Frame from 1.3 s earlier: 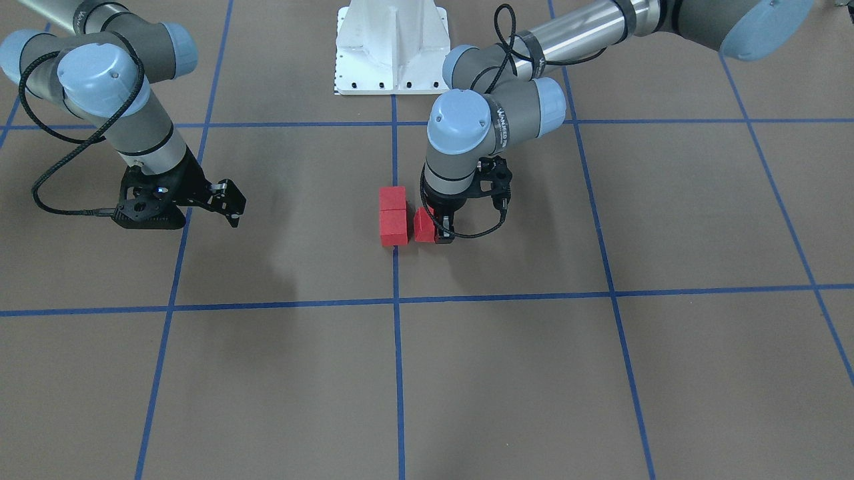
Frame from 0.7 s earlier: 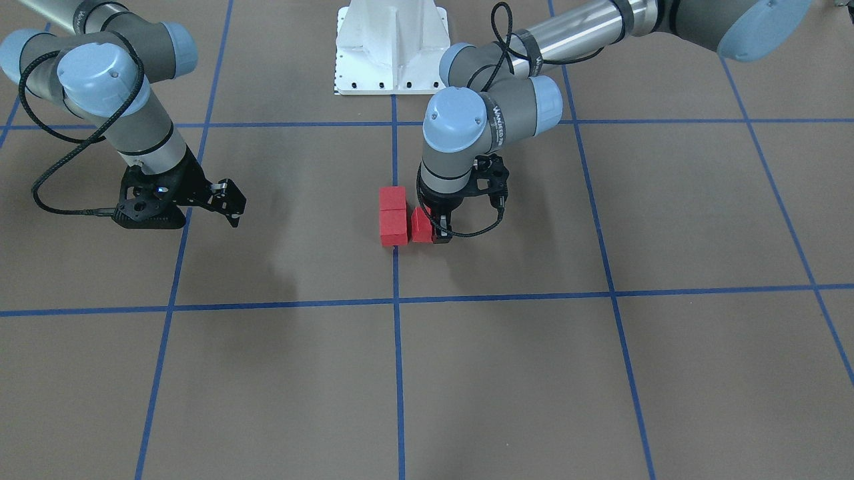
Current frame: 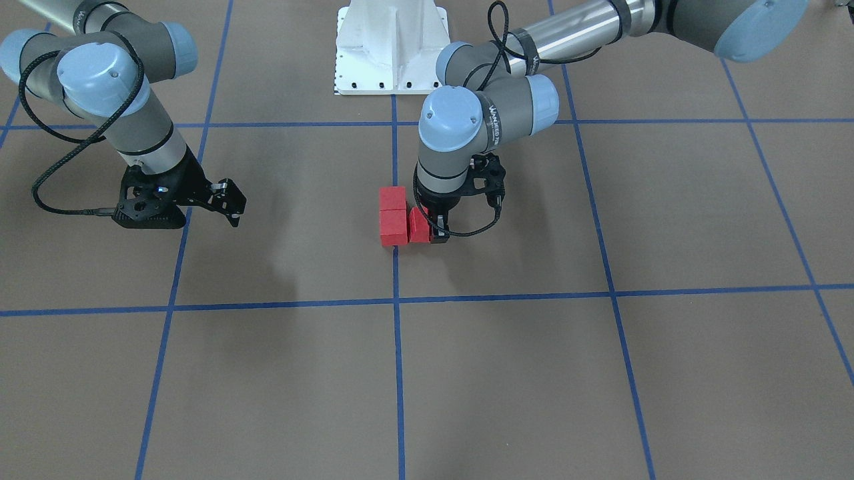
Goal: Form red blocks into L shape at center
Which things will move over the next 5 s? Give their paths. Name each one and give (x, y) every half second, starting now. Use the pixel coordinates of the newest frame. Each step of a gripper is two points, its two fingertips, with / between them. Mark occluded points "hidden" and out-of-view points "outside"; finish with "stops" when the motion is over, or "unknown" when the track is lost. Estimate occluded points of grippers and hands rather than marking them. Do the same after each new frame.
robot's left gripper: (432, 217)/(434, 240) (430, 220)/(433, 243) (430, 220)/(433, 243) (429, 219)/(432, 242) (429, 218)/(432, 241) (429, 216)/(432, 242) (427, 205)/(430, 246) (424, 204)/(427, 245) (419, 198)/(421, 238) (415, 192)/(417, 233) (422, 196)/(425, 237)

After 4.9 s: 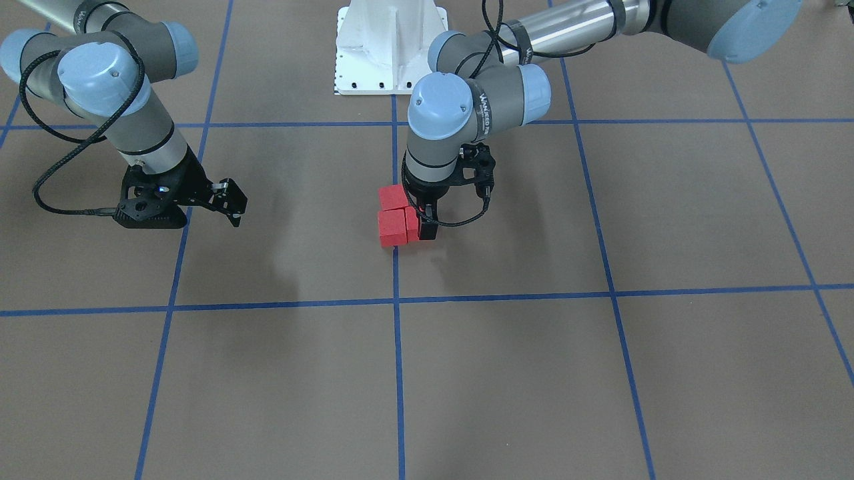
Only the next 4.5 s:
robot's left gripper: (420, 195)/(423, 236) (440, 183)/(440, 225) (551, 171)/(539, 208) (698, 173)/(672, 204) (844, 188)/(807, 207) outside outside outside stops
robot's right gripper: (236, 224)/(185, 224) (236, 224)/(185, 223) (203, 226)/(151, 225) (87, 219)/(30, 221) outside outside outside stops

